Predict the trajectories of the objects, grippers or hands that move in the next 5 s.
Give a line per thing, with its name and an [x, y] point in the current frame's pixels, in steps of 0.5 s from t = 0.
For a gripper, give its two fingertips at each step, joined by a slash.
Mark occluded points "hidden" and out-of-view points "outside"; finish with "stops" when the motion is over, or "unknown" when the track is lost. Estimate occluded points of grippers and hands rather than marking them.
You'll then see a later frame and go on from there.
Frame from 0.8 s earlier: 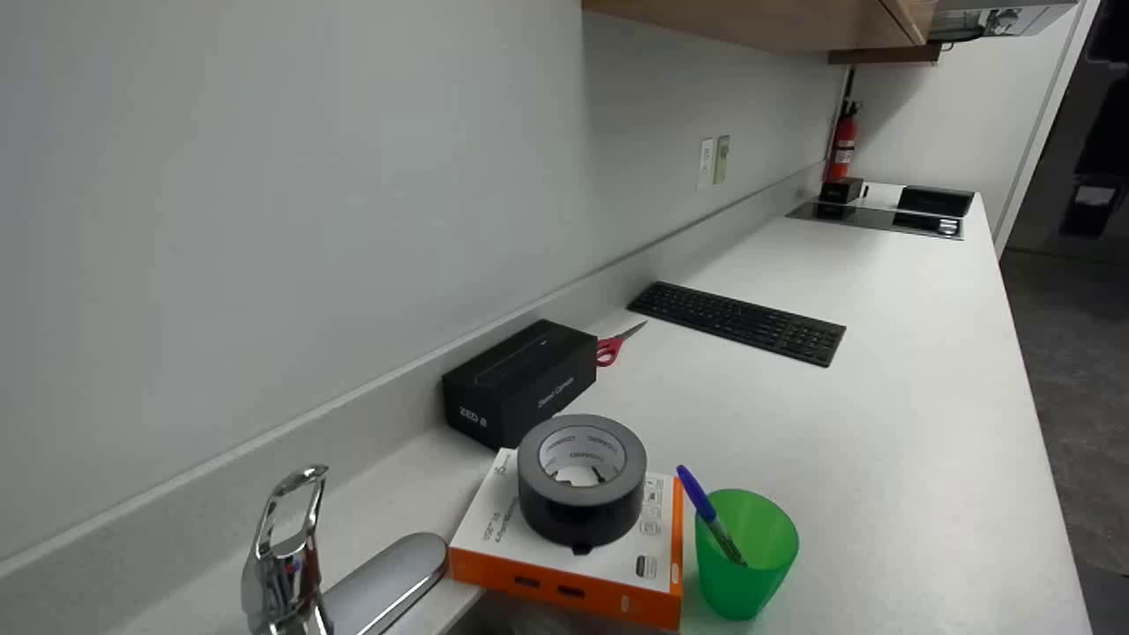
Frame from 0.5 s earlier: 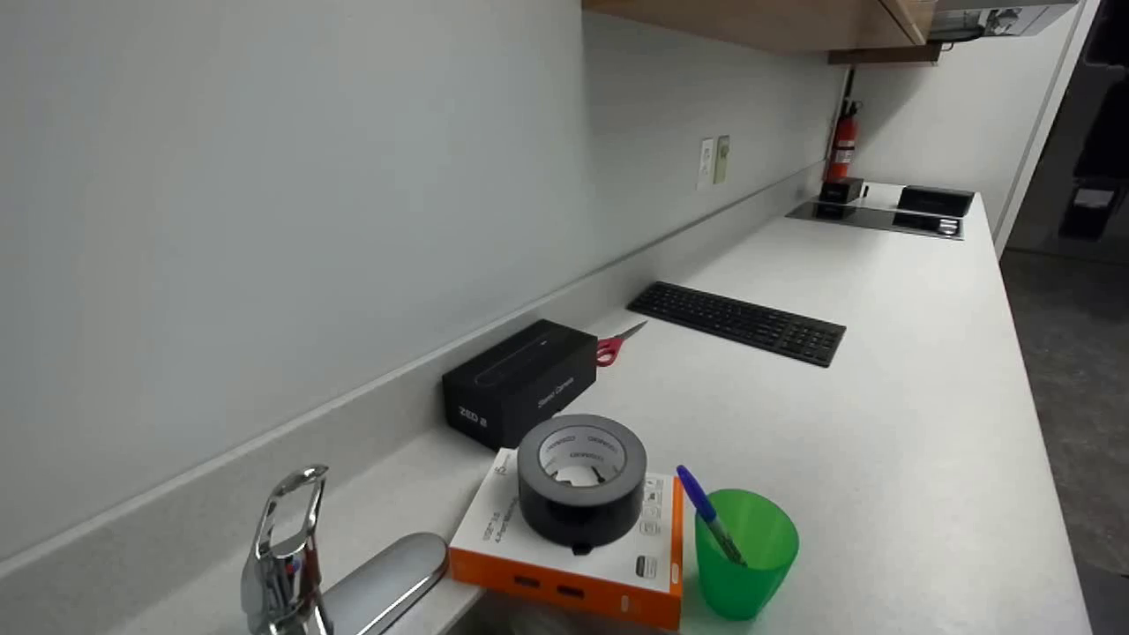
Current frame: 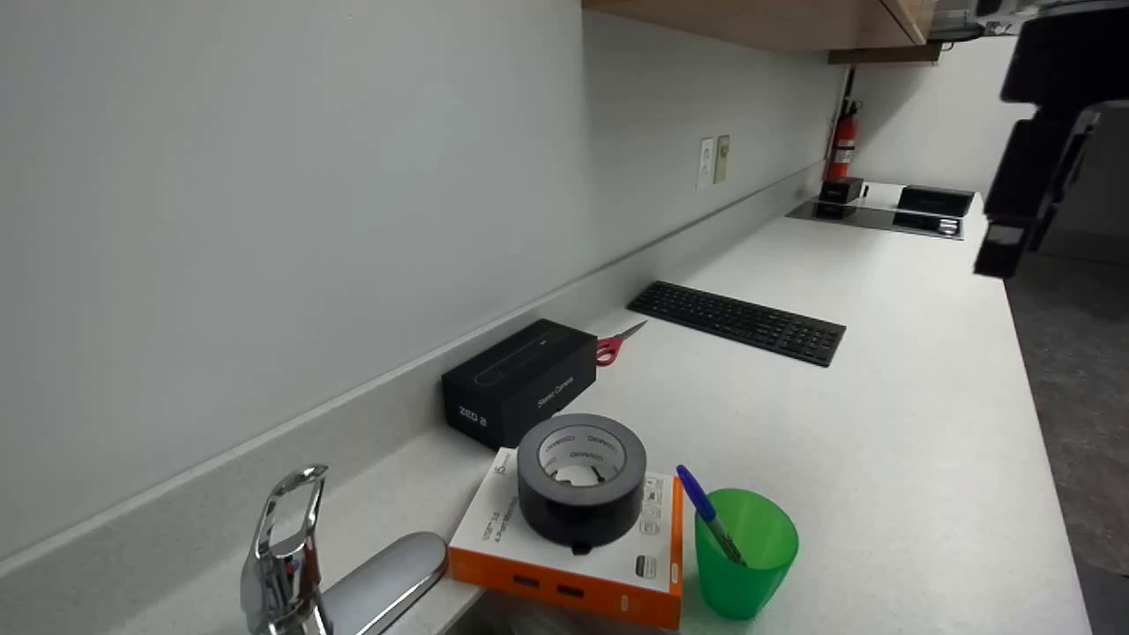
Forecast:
blue-capped gray marker: [716, 527] [716, 527] [716, 527] [716, 527] [716, 527] [716, 527] [716, 540] [721, 500] [796, 419] [838, 459] [795, 497]
green plastic cup: [744, 552] [744, 552] [744, 552] [744, 552] [744, 552] [744, 552] [743, 561] [738, 574] stops
black robot gripper: [993, 272]/[1030, 247] [874, 368]/[916, 326] [803, 425]/[847, 374] [752, 482]/[803, 423] [697, 512]/[757, 451] [671, 518]/[729, 465] [676, 512]/[707, 487] [689, 453]/[706, 444] [762, 365]/[779, 357] [798, 413]/[816, 406] [738, 443]/[773, 432]

